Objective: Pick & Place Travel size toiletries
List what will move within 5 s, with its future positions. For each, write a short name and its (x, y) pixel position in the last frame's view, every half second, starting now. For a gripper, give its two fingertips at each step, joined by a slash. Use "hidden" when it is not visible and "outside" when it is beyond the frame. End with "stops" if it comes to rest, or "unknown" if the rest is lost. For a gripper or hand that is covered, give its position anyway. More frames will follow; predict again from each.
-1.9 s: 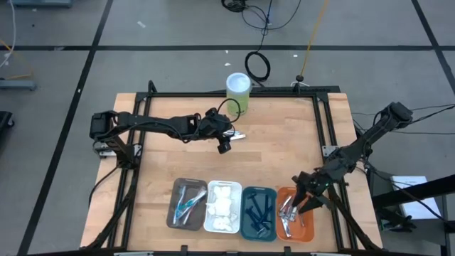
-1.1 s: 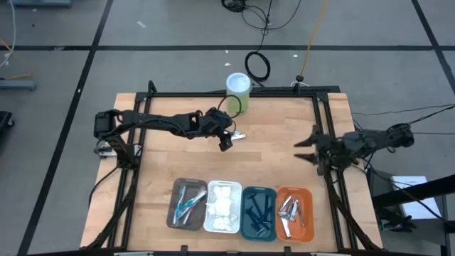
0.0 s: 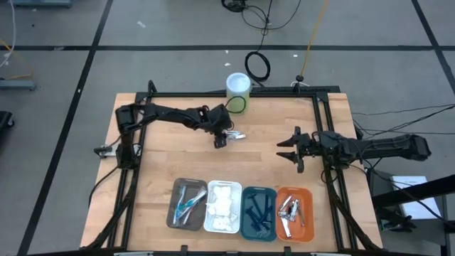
silver nail clipper: (232, 133) (232, 133) (228, 130) (240, 130) (249, 139) (258, 142) (260, 143) (263, 146) (272, 166) (284, 195) (286, 201)
robot's left gripper: (225, 128)/(227, 136) (226, 129)/(227, 134) (222, 130)/(222, 132) (237, 132)/(238, 133) (249, 142)/(248, 144) (259, 143)/(259, 145) (259, 144)/(258, 146) (254, 138)/(255, 144) (246, 131)/(248, 143) (239, 131)/(242, 140) (241, 134)/(244, 143)
robot's right gripper: (277, 152)/(276, 145) (276, 152)/(276, 145) (276, 152)/(276, 145) (275, 145)/(276, 138) (267, 139)/(268, 132) (259, 148)/(259, 136) (257, 143)/(257, 140) (256, 142)/(257, 139) (271, 164)/(269, 161) (284, 206)/(283, 203) (290, 214)/(288, 207)

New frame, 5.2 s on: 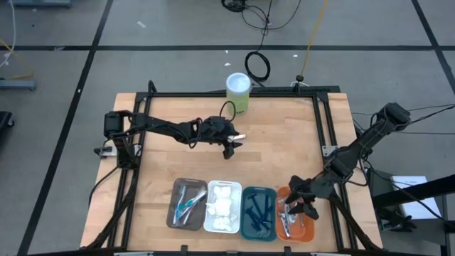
silver nail clipper: (237, 137) (237, 137) (238, 137) (240, 137) (242, 137) (238, 139) (239, 142) (240, 144) (241, 143) (259, 160) (284, 193)
robot's left gripper: (240, 135)/(243, 144) (232, 130)/(235, 139) (233, 134)/(236, 143) (231, 142)/(231, 147) (238, 140)/(238, 141) (241, 140)/(241, 141) (241, 145)/(241, 147) (241, 146)/(241, 147) (241, 145)/(241, 147) (235, 129)/(238, 143) (223, 113)/(229, 125)
robot's right gripper: (289, 213)/(286, 205) (275, 194)/(272, 184) (269, 181)/(266, 171) (269, 180)/(266, 171) (271, 166)/(271, 157) (261, 147)/(264, 138) (245, 150)/(246, 137) (236, 149)/(237, 139) (236, 145)/(237, 143) (248, 149)/(248, 147) (284, 202)/(283, 200)

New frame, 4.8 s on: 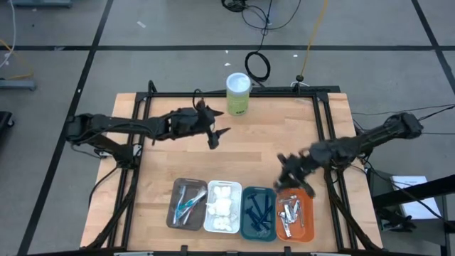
silver nail clipper: (280, 186) (289, 203) (291, 206) stops
robot's left gripper: (225, 114)/(231, 129) (223, 115)/(229, 126) (225, 117)/(230, 129) (212, 118)/(216, 130) (183, 127)/(184, 141) (182, 136)/(182, 149) stops
robot's right gripper: (273, 187)/(272, 185) (289, 210)/(289, 208) (288, 212)/(288, 206) (296, 213)/(290, 204) (307, 163)/(304, 152) (298, 161)/(297, 151) (292, 158)/(291, 149) (289, 165)/(286, 156) stops

